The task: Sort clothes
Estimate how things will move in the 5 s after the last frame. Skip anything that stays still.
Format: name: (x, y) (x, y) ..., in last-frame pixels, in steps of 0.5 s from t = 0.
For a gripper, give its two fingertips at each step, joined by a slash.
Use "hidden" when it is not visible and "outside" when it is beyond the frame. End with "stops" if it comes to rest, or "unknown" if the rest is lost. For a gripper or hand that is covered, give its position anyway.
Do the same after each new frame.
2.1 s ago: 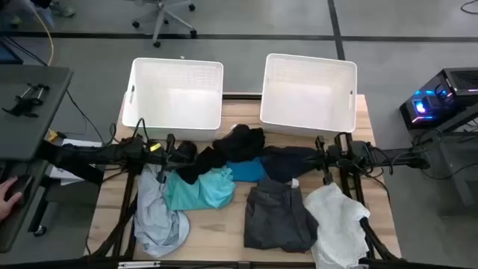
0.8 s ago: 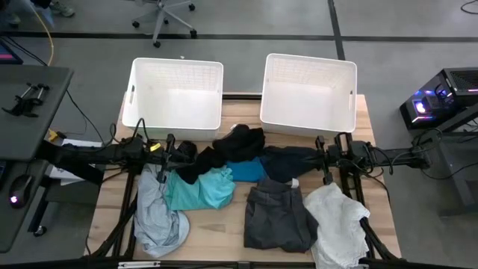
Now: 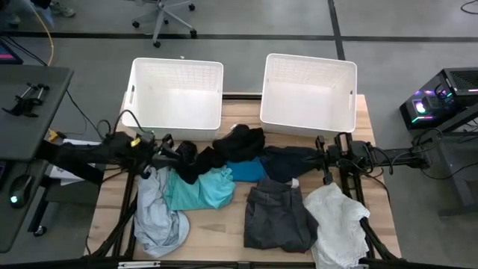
black sock: (199, 162) (199, 162) (199, 162) (200, 161) (206, 160) (214, 147) (192, 100) (177, 110) (174, 115) stops
robot's left gripper: (181, 159)/(178, 163) (178, 164)/(179, 165) (189, 168)/(194, 168) (187, 169)/(193, 171) (202, 172)/(203, 172) (219, 131)/(219, 131) (184, 78)/(184, 78) (168, 99)/(175, 101) (183, 100)/(189, 105) (203, 155)/(203, 159) (207, 190)/(207, 195)

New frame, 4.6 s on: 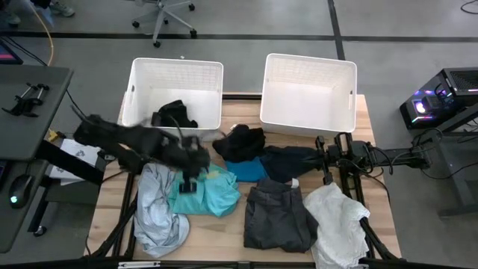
turquoise shirt: (203, 189) (203, 189) (205, 189) (209, 188) (217, 186) (228, 182) (240, 173) (244, 169) (247, 164) (251, 159) (264, 141)
robot's left gripper: (204, 169)/(204, 173) (208, 193)/(208, 200) (213, 196)/(213, 210) (219, 198)/(217, 208) (215, 202)/(215, 203) (230, 181)/(230, 181) (239, 172)/(239, 172) (240, 177)/(240, 177) (242, 164)/(242, 164) (247, 160)/(247, 161) (240, 158)/(241, 165)
robot's right gripper: (300, 161)/(300, 161) (300, 161)/(300, 161) (300, 161)/(300, 161) (300, 161)/(300, 161) (301, 155)/(301, 155) (312, 139)/(312, 139) (302, 163)/(302, 163) (279, 154)/(279, 154) (289, 157)/(290, 147) (248, 172)/(251, 158) (266, 140)/(266, 139)

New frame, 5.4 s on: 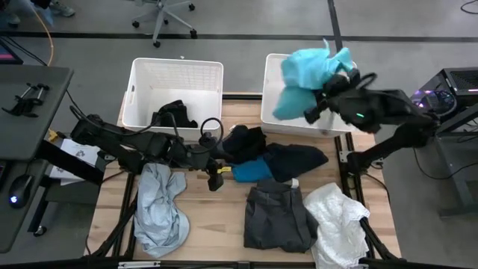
turquoise shirt: (309, 79) (302, 102) (297, 102) (291, 102) stops
light blue shirt: (159, 211) (159, 211) (159, 211) (159, 211) (160, 212) (168, 211) (200, 196) (219, 156) (212, 130) (214, 140) (229, 119)
robot's left gripper: (232, 158)/(234, 166) (229, 167)/(231, 175) (232, 156)/(235, 164) (189, 177)/(193, 184) (149, 211)/(154, 216) (160, 221)/(160, 221) (205, 190)/(205, 190) (176, 100)/(176, 100) (206, 86)/(206, 86) (212, 77)/(212, 77) (192, 54)/(193, 56)
robot's right gripper: (309, 84)/(310, 83) (308, 106)/(312, 103) (307, 91)/(315, 87) (281, 147)/(285, 139) (269, 169)/(272, 162) (270, 171)/(272, 164) (271, 173)/(272, 165) (303, 172)/(300, 162) (270, 136)/(272, 120) (211, 156)/(207, 138) (210, 126)/(210, 124)

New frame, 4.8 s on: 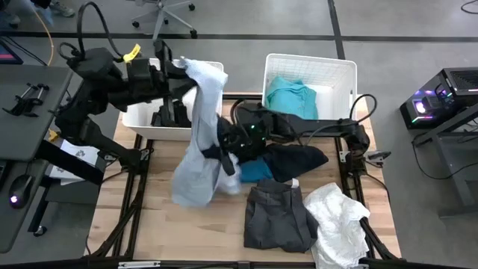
light blue shirt: (203, 140) (269, 87) (330, 100) (308, 109) (306, 110) stops
robot's left gripper: (205, 70)/(205, 70) (190, 56)/(191, 59) (211, 53)/(213, 55) (214, 80)/(216, 83) (209, 102)/(210, 105) (196, 102)/(197, 105) (195, 97)/(196, 100) (195, 87)/(196, 89) (193, 85)/(194, 88) (210, 111)/(210, 114) (219, 124)/(220, 126)
robot's right gripper: (196, 156)/(196, 152) (300, 51)/(301, 50) (314, 70)/(315, 70) (308, 118)/(312, 116) (308, 83)/(319, 82) (304, 102)/(314, 101) (304, 116)/(313, 116) (299, 95)/(308, 93) (302, 195)/(307, 188) (296, 222)/(300, 212) (278, 207)/(278, 196)

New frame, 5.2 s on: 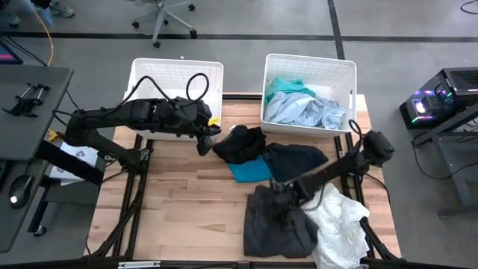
dark gray shorts: (278, 223) (276, 212) (274, 197) (279, 185) (289, 186) (294, 189) (270, 172) (230, 96) (196, 95) (184, 109) (186, 113)
bright blue cloth: (250, 169) (250, 167) (253, 160) (256, 152) (255, 152) (255, 154) hidden (254, 155) stops
navy garment: (293, 161) (294, 157) (297, 152) (301, 149) stops
robot's left gripper: (220, 129)/(221, 131) (227, 135)/(227, 137) (241, 135)/(240, 140) (244, 168)/(241, 181) (268, 188)/(265, 200) (273, 200)/(273, 202) (266, 159)/(266, 159) (219, 75)/(219, 75) (165, 57)/(165, 57) (174, 107)/(174, 107) (178, 98)/(186, 101)
robot's right gripper: (277, 220)/(275, 210) (279, 214)/(279, 213) (280, 170)/(280, 170) (277, 164)/(277, 164) (277, 165)/(277, 165) (281, 166)/(281, 166) (287, 170)/(290, 163) (295, 152)/(298, 145) (296, 163)/(299, 157) (296, 159)/(299, 153) (300, 189)/(302, 181)

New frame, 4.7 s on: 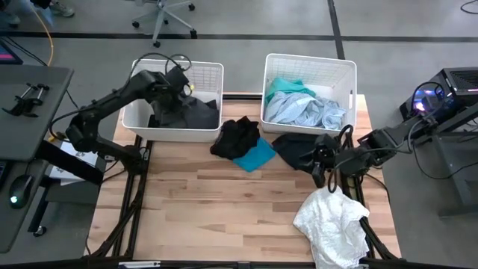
white garment: (335, 226) (335, 226) (333, 227) (331, 228) (311, 220) (293, 147) (308, 114) (331, 93) (336, 90) (329, 98) (321, 105)
robot's left gripper: (172, 106)/(176, 108) (186, 100)/(193, 103) (169, 102)/(178, 106) (181, 110)/(189, 115) (199, 116)/(205, 122) (201, 120)/(207, 127) (201, 118)/(207, 125) (200, 116)/(207, 123) (210, 127)/(214, 135) (211, 139)/(215, 147) (229, 160)/(232, 170)
robot's right gripper: (296, 165)/(299, 159) (317, 210)/(320, 201) (335, 235)/(341, 219) (326, 230)/(331, 225) (306, 200)/(306, 199) (310, 120)/(310, 120) outside (361, 43)/(361, 43) (313, 59)/(313, 59) (312, 103)/(313, 102) (311, 90)/(320, 86)

